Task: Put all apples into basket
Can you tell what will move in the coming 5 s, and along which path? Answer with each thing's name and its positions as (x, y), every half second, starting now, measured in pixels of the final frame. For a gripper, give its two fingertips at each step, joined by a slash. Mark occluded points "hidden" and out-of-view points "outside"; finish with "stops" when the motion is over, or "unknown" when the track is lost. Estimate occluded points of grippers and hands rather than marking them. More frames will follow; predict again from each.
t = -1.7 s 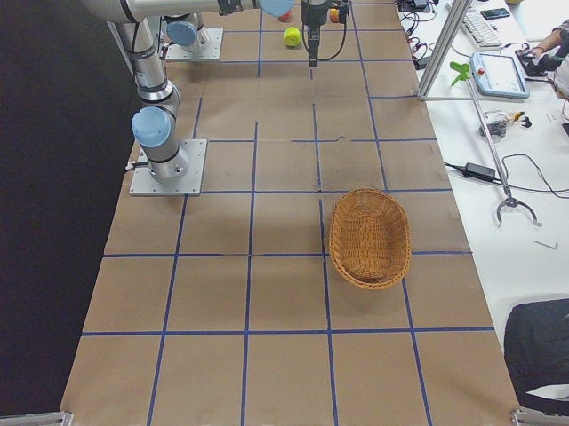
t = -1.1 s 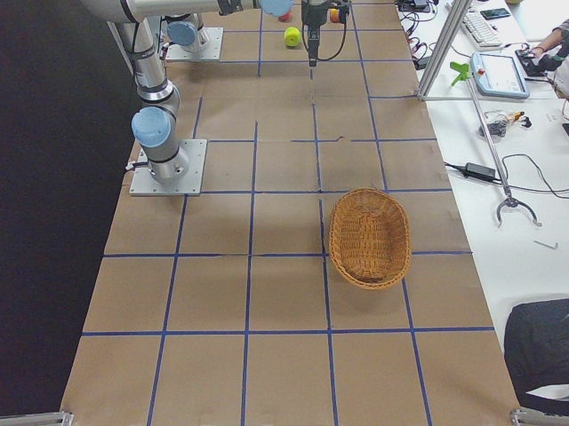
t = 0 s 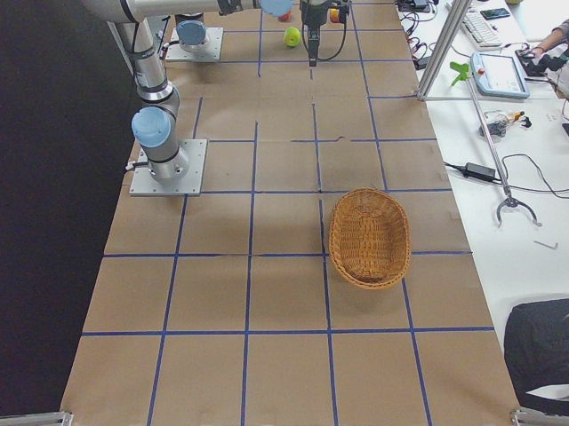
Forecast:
green apple: (293, 36) (293, 36) (294, 35) (298, 30) (302, 27) (310, 60) (314, 79) (315, 87) stops
robot's left gripper: (302, 11)/(304, 21) (298, 26)/(300, 37) (294, 32)/(296, 42) (294, 31)/(295, 39) (306, 21)/(307, 30) (317, 52)/(317, 62) (318, 79)/(319, 89) (317, 83)/(319, 93) (326, 55)/(329, 65) outside/(323, 3) outside
robot's right gripper: (314, 49)/(313, 66) (314, 49)/(313, 66) (314, 49)/(313, 66) (314, 49)/(313, 66) (314, 48)/(313, 66) (314, 48)/(313, 66) (314, 48)/(312, 66) (314, 49)/(313, 66) (313, 54)/(312, 71) (317, 62)/(316, 78) (318, 58)/(317, 73)

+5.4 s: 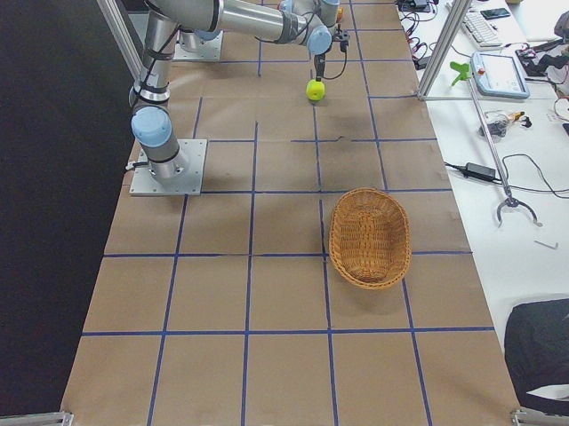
green apple: (315, 90) (315, 90) (315, 91) (328, 94) (339, 125) (347, 174) (356, 223) (359, 238) (360, 243) stops
red apple: hidden hidden (283, 13) (283, 12) (287, 18) (294, 28) (301, 39) (307, 56) (313, 76) (315, 87) (315, 88)
robot's left gripper: outside outside/(289, 8) (287, 6)/(284, 14) (284, 5)/(281, 13) (283, 6)/(281, 13) outside/(290, 5) (301, 25)/(299, 33) (313, 61)/(311, 70) (317, 75)/(315, 84) (315, 79)/(313, 90) (321, 61)/(319, 73)
robot's right gripper: (318, 66)/(318, 81) (317, 78)/(318, 93) (317, 83)/(318, 96) (328, 81)/(329, 92) (345, 119)/(348, 133) (359, 170)/(366, 185) (361, 216)/(369, 234) (357, 236)/(364, 254) (358, 227)/(367, 252) (346, 189)/(355, 215) (329, 144)/(333, 167)

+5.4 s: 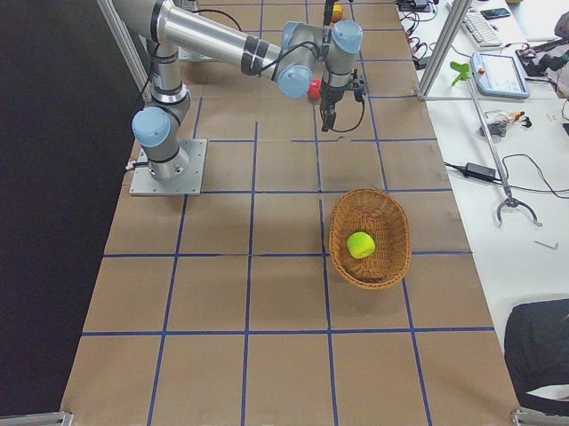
red apple: (315, 89) (315, 89) (315, 89) (315, 90) (316, 92) (323, 89) (336, 112) (353, 153) (355, 177) (356, 200) (357, 221)
yellow-red apple: (336, 14) hidden hidden hidden (336, 13) hidden hidden (330, 42) (324, 57) (319, 74) (313, 90)
robot's left gripper: (325, 23)/(324, 34) outside/(323, 2) outside/(333, 5) outside/(337, 9) (337, 7)/(336, 16) (332, 9)/(332, 17) (334, 6)/(334, 13) (325, 35)/(325, 43) (309, 75)/(309, 83) (308, 86)/(308, 94) (312, 75)/(312, 87)
robot's right gripper: (323, 111)/(324, 131) (328, 75)/(327, 92) (321, 70)/(319, 84) (317, 78)/(315, 92) (314, 84)/(313, 97) (317, 84)/(317, 96) (339, 95)/(337, 109) (350, 144)/(352, 161) (352, 194)/(358, 213) (351, 209)/(357, 229) (342, 189)/(350, 213)

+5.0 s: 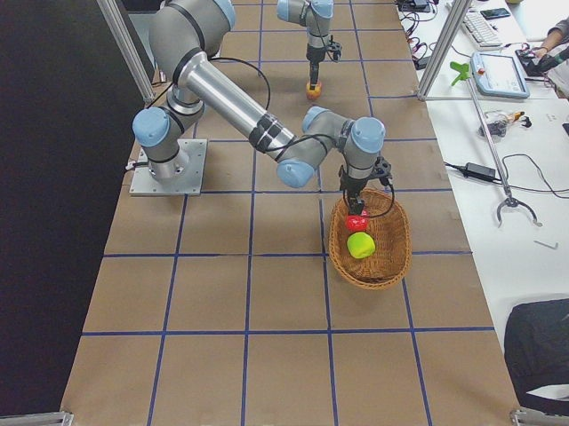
yellow-red apple: (313, 90) (313, 90) (313, 90) (313, 90) (313, 90) (315, 89) (322, 101) (342, 140) (362, 180) (366, 210) (366, 237)
robot's left gripper: (311, 76)/(312, 89) (318, 32)/(321, 43) outside outside stops
robot's right gripper: (343, 191)/(350, 215) (336, 145)/(342, 167) (336, 89)/(337, 108) (332, 74)/(330, 90) (322, 79)/(320, 94) (316, 85)/(315, 97) (326, 86)/(325, 97) (352, 113)/(352, 126) (365, 167)/(369, 183) (372, 226)/(380, 243) (365, 254)/(374, 272)

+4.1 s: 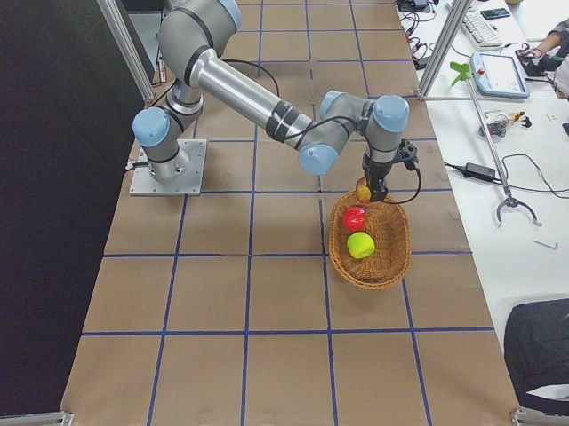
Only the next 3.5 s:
yellow-red apple: (366, 190) (366, 216) (366, 243) (365, 265) stops
robot's right gripper: (367, 181)/(372, 197) (370, 237)/(379, 255) (365, 255)/(374, 273) (364, 235)/(378, 261) (356, 169)/(368, 195) (340, 100)/(342, 123) (314, 57)/(311, 75) (315, 48)/(312, 65)

